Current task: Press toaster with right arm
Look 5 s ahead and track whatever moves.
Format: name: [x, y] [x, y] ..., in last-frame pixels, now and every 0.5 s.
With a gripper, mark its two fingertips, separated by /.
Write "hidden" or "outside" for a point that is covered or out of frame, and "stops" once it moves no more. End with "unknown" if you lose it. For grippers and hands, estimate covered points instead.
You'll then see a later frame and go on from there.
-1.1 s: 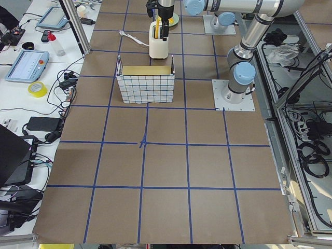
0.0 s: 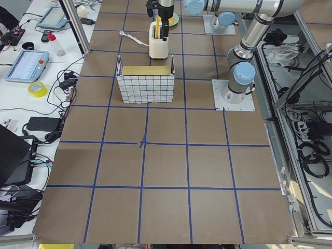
left gripper: [158, 18]/[159, 18] [158, 18]/[159, 18] [158, 18]/[159, 18] [158, 18]/[159, 18] [158, 19]/[159, 19] [158, 20]/[159, 20] [158, 20]/[159, 20] [158, 21]/[159, 21] [158, 23]/[159, 23] stops

